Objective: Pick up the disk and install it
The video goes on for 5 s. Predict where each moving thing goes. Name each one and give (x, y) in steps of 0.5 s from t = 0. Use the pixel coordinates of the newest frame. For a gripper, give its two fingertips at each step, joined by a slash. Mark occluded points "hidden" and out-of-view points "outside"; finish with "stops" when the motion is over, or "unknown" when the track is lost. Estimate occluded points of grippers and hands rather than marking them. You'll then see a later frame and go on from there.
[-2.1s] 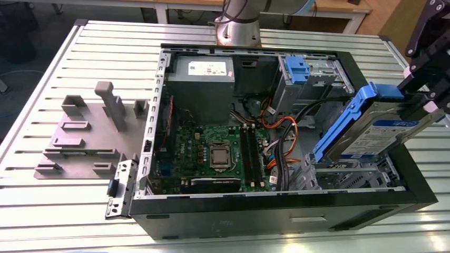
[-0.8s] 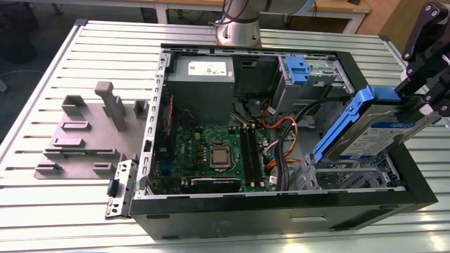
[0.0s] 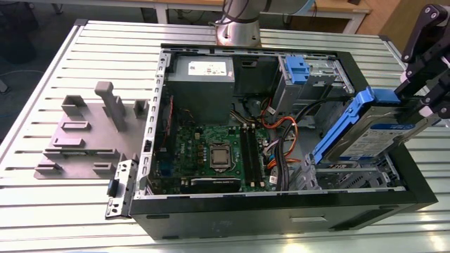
hard disk in blue caddy: (370, 129) (369, 130) (368, 131) (365, 134) (362, 138) (359, 141) (356, 144) (353, 148) (350, 151) (347, 154) (344, 157)
gripper: (397, 100)/(407, 116) (397, 101)/(406, 117) (395, 102)/(405, 118) (392, 106)/(401, 122) (388, 111)/(396, 127) (384, 116)/(392, 131) (380, 120)/(388, 135) (377, 124)/(384, 139) (373, 128)/(380, 143) (370, 132)/(377, 147) (367, 136)/(374, 151)

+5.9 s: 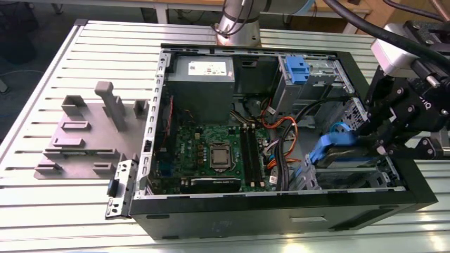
hard disk in blue caddy: (339, 162) (327, 174) stops
gripper: (367, 136)/(374, 151) (366, 132)/(376, 155) (365, 133)/(375, 156) (364, 133)/(375, 156) (363, 131)/(373, 154) (363, 131)/(373, 154) (363, 131)/(373, 153) (363, 130)/(373, 152) (361, 126)/(371, 148) (358, 123)/(368, 145) (356, 123)/(365, 144)

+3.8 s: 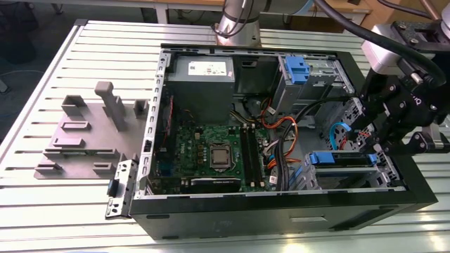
gripper: (362, 128)/(372, 150) (359, 124)/(369, 146) (357, 123)/(366, 144) (356, 123)/(365, 144) (356, 124)/(365, 145) (356, 126)/(365, 146) (355, 127)/(364, 147) (355, 127)/(364, 148) (355, 127)/(364, 148) (357, 133)/(361, 143) (358, 136)/(360, 139)

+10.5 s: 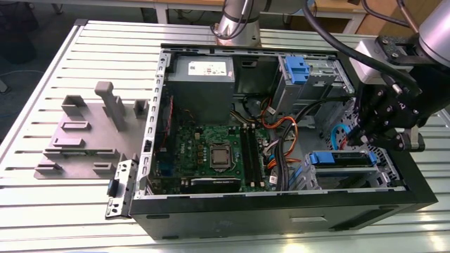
gripper: (359, 139)/(360, 143) (360, 142)/(361, 146) (360, 146)/(361, 149) (359, 147)/(360, 150) (358, 147)/(359, 151) (356, 148)/(358, 151) stops

